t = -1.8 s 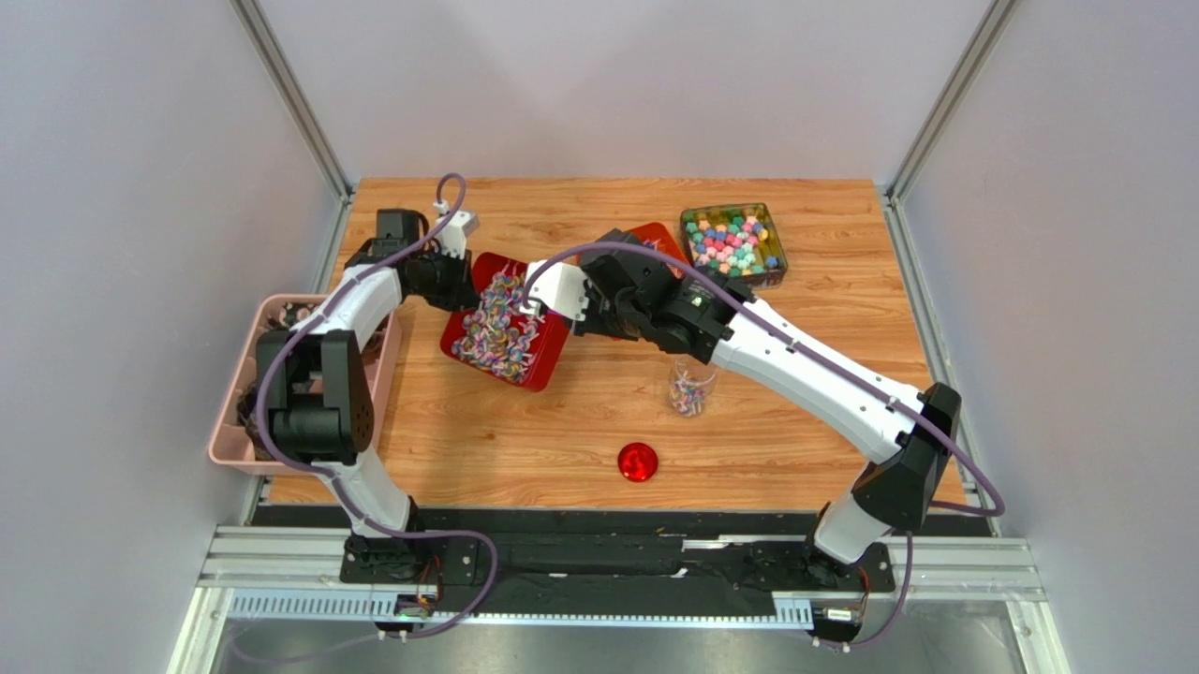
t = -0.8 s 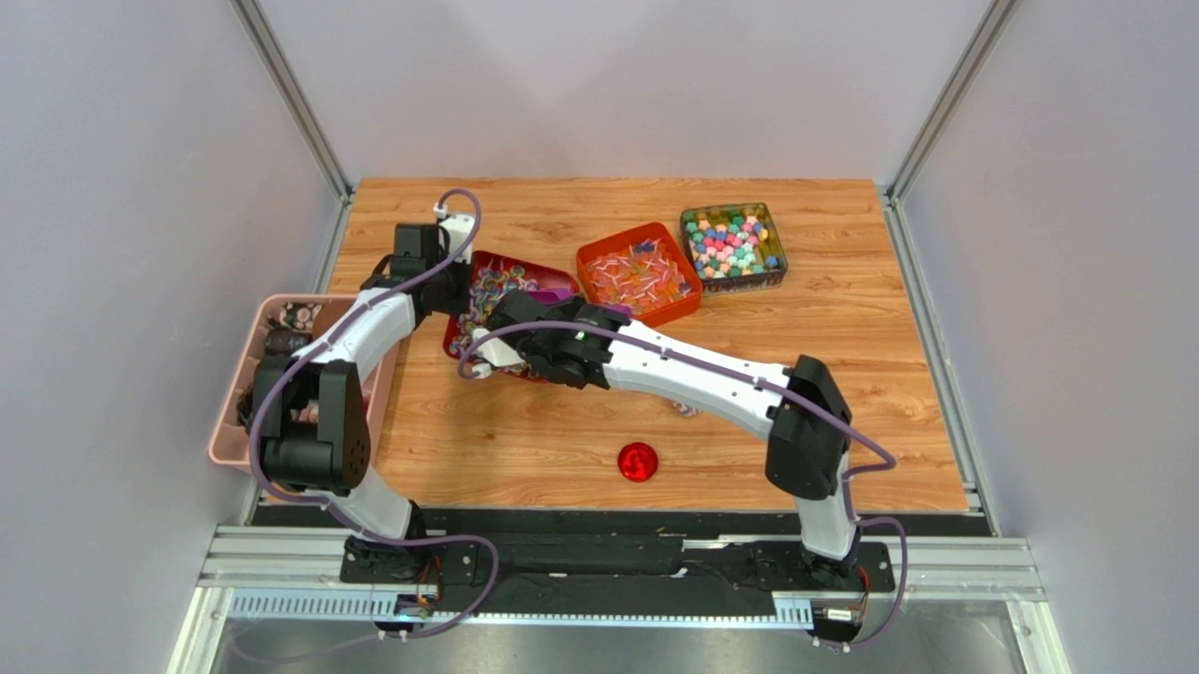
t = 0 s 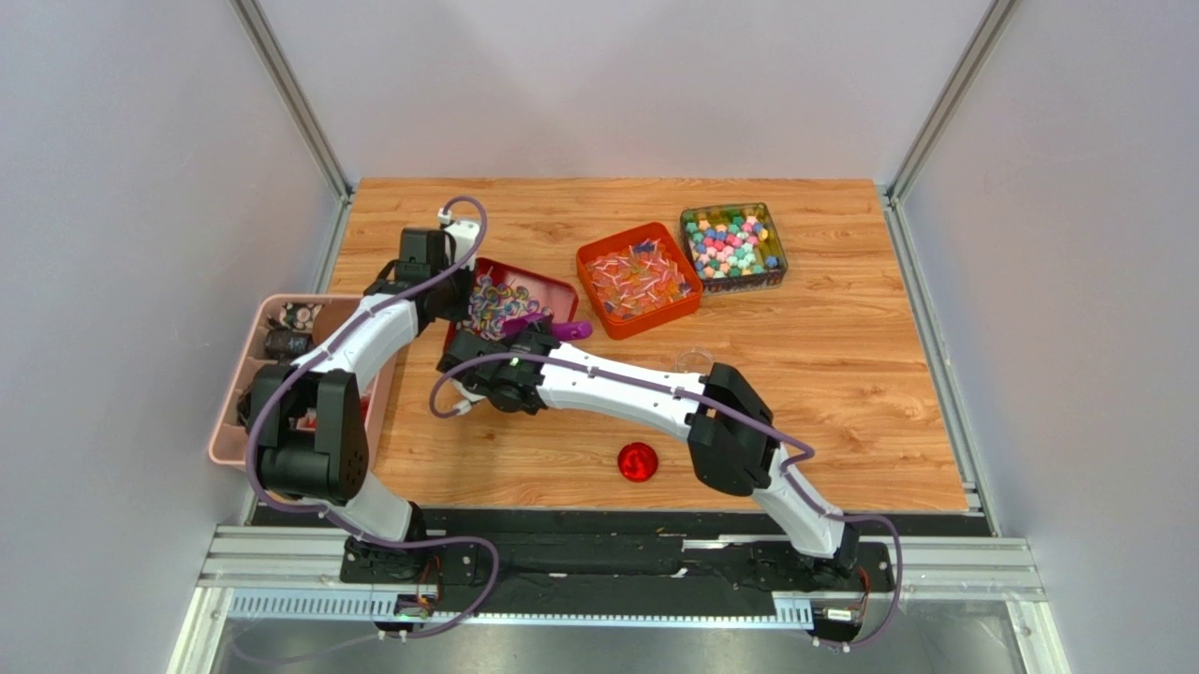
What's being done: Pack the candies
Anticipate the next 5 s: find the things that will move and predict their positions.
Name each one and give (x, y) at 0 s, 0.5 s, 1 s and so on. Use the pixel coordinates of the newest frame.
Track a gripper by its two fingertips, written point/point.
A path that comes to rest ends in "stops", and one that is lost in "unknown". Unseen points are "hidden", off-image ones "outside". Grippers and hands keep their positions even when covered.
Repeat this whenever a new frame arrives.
purple scoop: (538, 331) (556, 330) (570, 326) (562, 330) (555, 342) (565, 348) (555, 355) (537, 349) (529, 353) (526, 354) (522, 345)
robot's right gripper: (558, 334)/(551, 322) (561, 343)/(556, 330) (583, 326)/(579, 314) (570, 328)/(564, 316) (561, 352)/(557, 340) (579, 363)/(575, 350) (566, 369)/(564, 356) (542, 366)/(541, 353) stops

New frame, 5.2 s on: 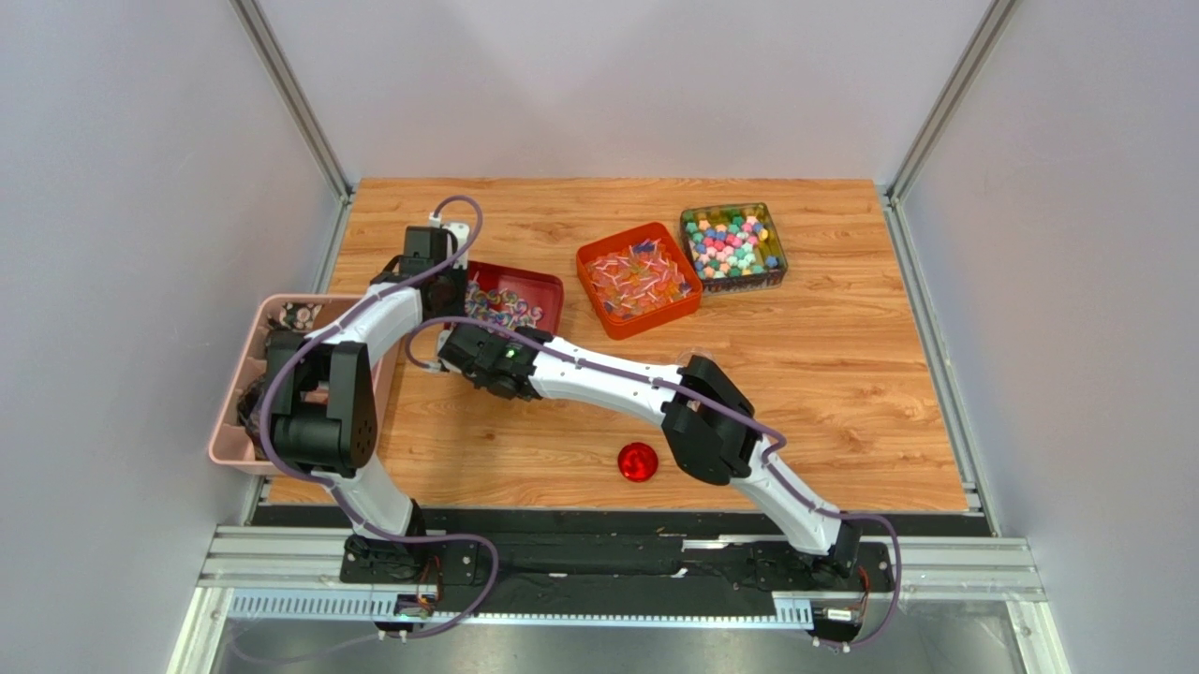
red tray of swirl lollipops: (504, 322) (510, 324) (513, 339) (518, 337) (520, 338) (517, 348) (520, 343) (525, 344) (523, 335) (511, 321) (511, 328)
purple scoop: (521, 341) (521, 344) (534, 367) (529, 362) (530, 364) (528, 360) (535, 363) (545, 348) (560, 340) (595, 310) (648, 256)
robot's left gripper: (459, 311)/(459, 311) (467, 315)/(467, 315) (472, 330)/(472, 330) (477, 328)/(477, 328) (483, 328)/(483, 328) (482, 336)/(482, 336) (486, 328)/(486, 328) (490, 329)/(490, 329) (488, 322)/(488, 322) (475, 307)/(475, 307) (475, 318)/(475, 318)
robot's right gripper: (533, 367)/(536, 355) (530, 364)/(533, 352) (536, 377)/(539, 365) (540, 373)/(543, 361) (546, 365)/(545, 353) (534, 376)/(535, 364) (538, 376)/(543, 366) (547, 359)/(554, 350) (559, 351)/(565, 341) (582, 331)/(588, 320) (644, 273)/(652, 263)

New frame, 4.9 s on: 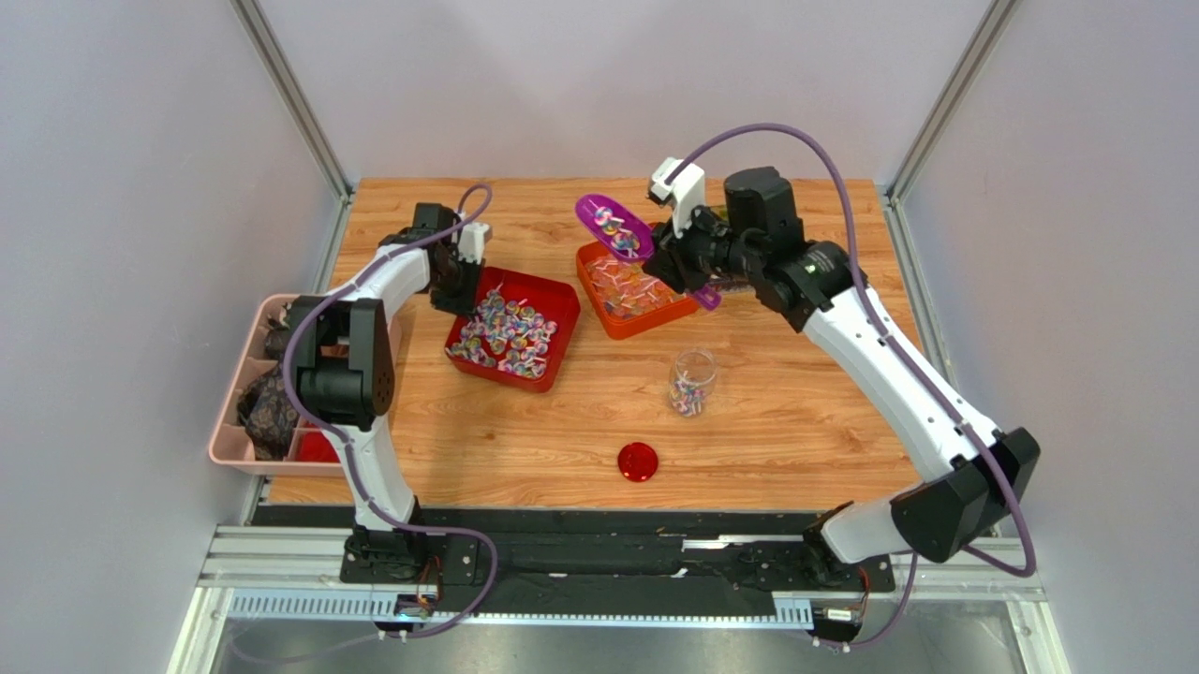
purple scoop: (641, 247) (670, 282) (740, 361) (762, 365) (762, 357) (756, 353) (749, 350) hidden hidden hidden hidden
robot's right gripper: (643, 268)/(651, 258) (680, 300)/(686, 288) (756, 384)/(760, 371) (778, 374)/(781, 360) (783, 366)/(786, 351) (779, 362)/(781, 347) (775, 359)/(775, 345) (775, 366)/(775, 351) (774, 361)/(774, 346) (763, 309)/(766, 293) (680, 295)/(680, 280)

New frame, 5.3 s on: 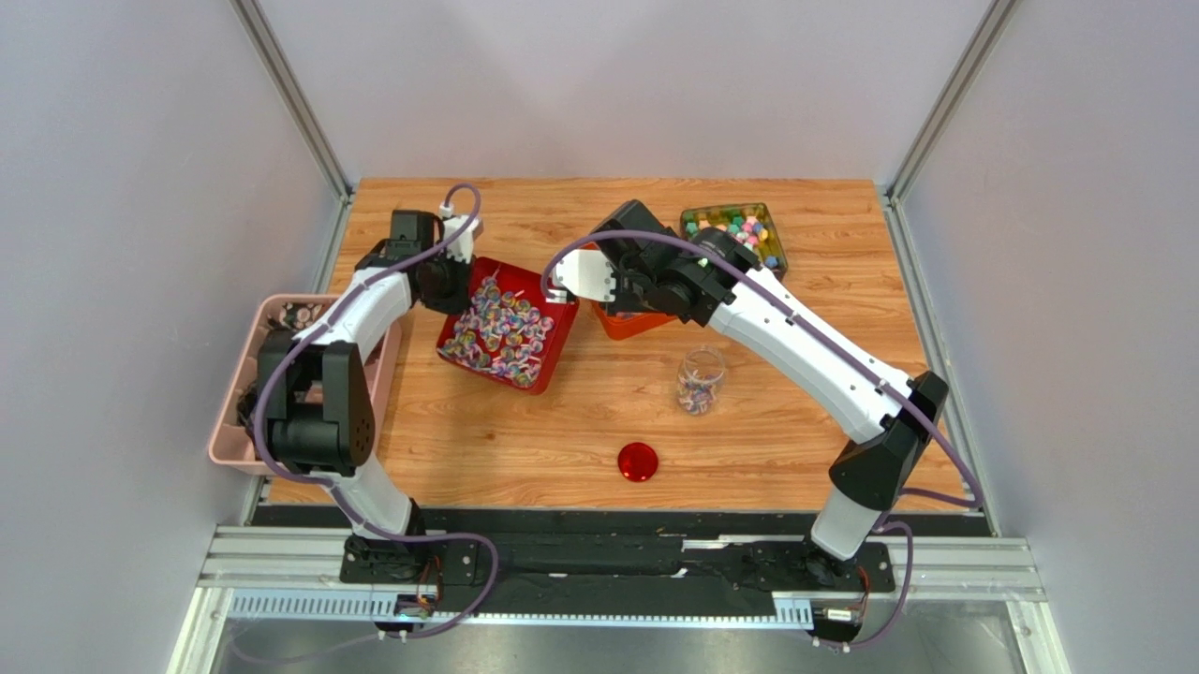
red tray of swirl lollipops: (508, 324) (511, 344) (501, 351) (510, 370) (511, 364) (504, 338) stops
purple scoop: hidden (631, 300) (629, 301) (628, 305) (627, 305) (623, 304) (616, 306) (610, 303) (605, 304) (604, 313) (606, 318)
robot's left gripper: (470, 307)/(470, 307) (479, 333)/(479, 333) (478, 329)/(478, 329) (495, 363)/(495, 363) (496, 363)/(496, 363) (467, 320)/(467, 320) (467, 323)/(469, 324) (465, 261)/(491, 273) (526, 270)/(537, 278) (526, 265)/(531, 270) (538, 275)/(539, 279)
robot's right gripper: (658, 288)/(659, 273) (649, 298)/(650, 283) (646, 303)/(647, 288) (644, 311)/(646, 295) (644, 311)/(646, 295) (637, 311)/(639, 296) (625, 313)/(628, 298) (622, 313)/(626, 299) (611, 308)/(615, 293) (621, 332)/(625, 318) (618, 328)/(622, 314)

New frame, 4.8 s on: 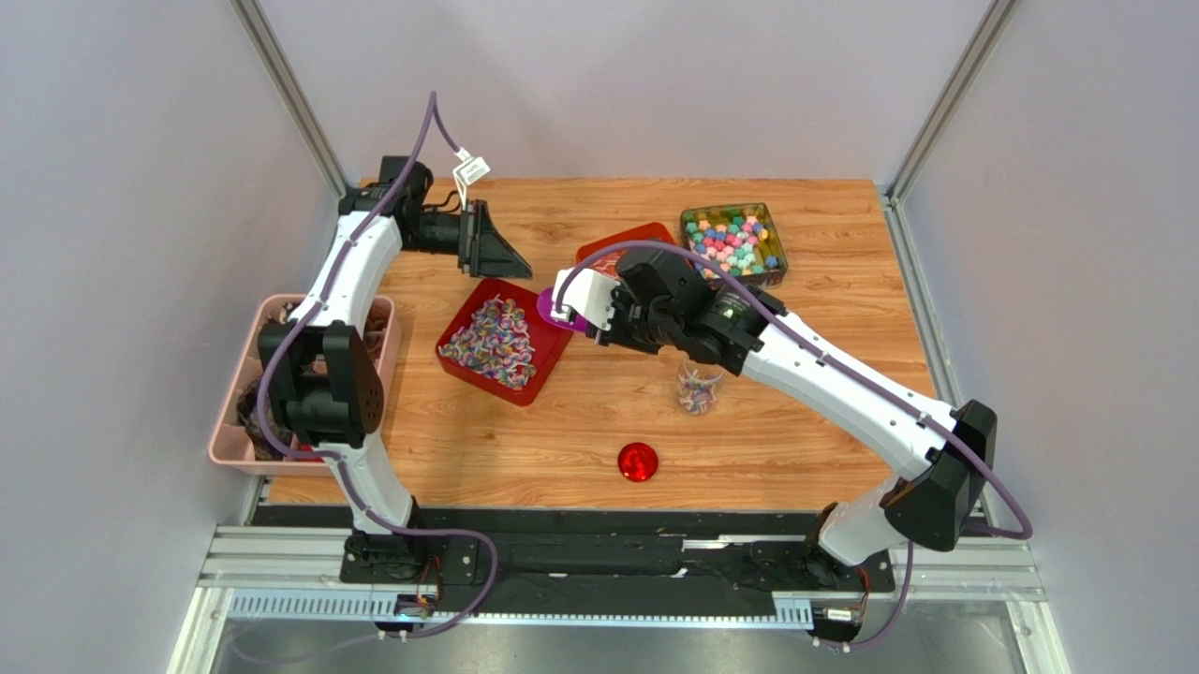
robot's left gripper: (532, 270)/(534, 274) (551, 293)/(552, 296) (551, 295)/(552, 297) (552, 294)/(552, 294) (551, 298)/(551, 298) (552, 298)/(552, 298) (551, 299)/(551, 299) (550, 298)/(550, 298) (528, 281)/(530, 283) (474, 279)/(495, 287) (447, 276)/(469, 286)

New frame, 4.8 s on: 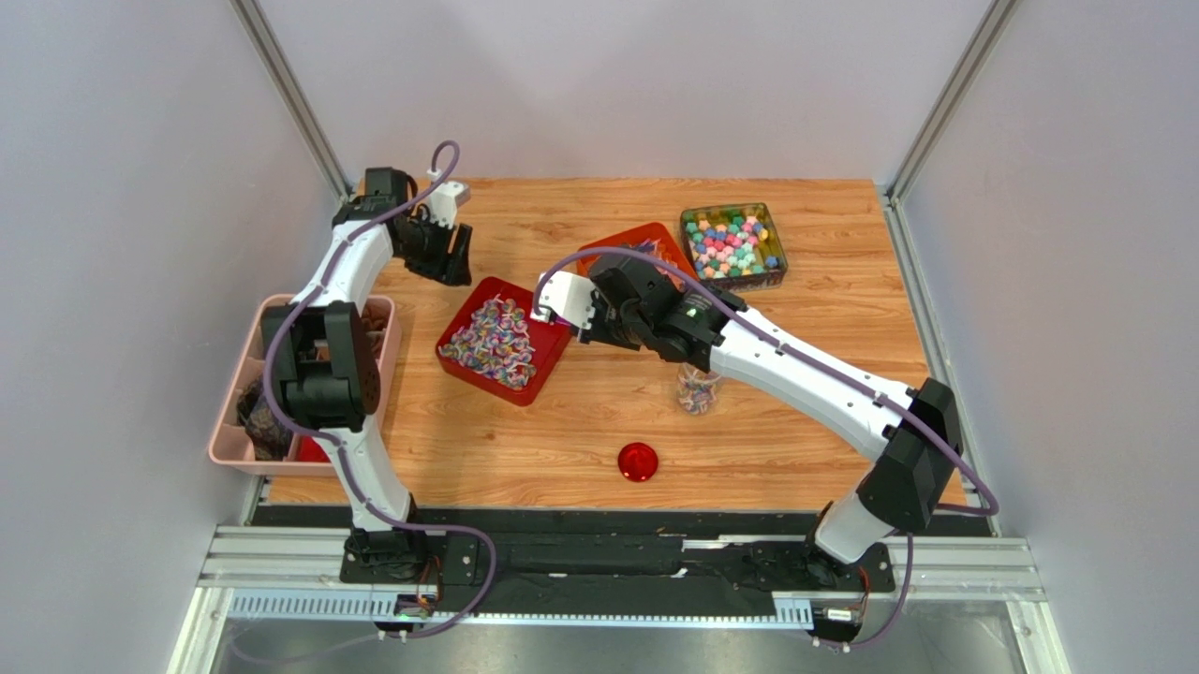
purple scoop: hidden hidden hidden hidden hidden (566, 323) (574, 327) (566, 336) hidden hidden (523, 356)
robot's left gripper: (449, 273)/(472, 282) (453, 297)/(469, 305) (458, 316)/(469, 322) (465, 323)/(465, 323) (481, 331)/(481, 331) (481, 325)/(481, 325) (475, 322)/(475, 322) (470, 328)/(470, 328) (467, 331)/(467, 331) (462, 324)/(462, 324) (457, 321)/(457, 321)
robot's right gripper: (610, 325)/(614, 311) (615, 328)/(618, 314) (610, 327)/(612, 312) (600, 330)/(600, 316) (584, 325)/(579, 311) (579, 323)/(573, 311) (590, 333)/(584, 321) (575, 343)/(570, 331) (552, 372)/(549, 359) (537, 369)/(535, 356) (527, 372)/(526, 359)

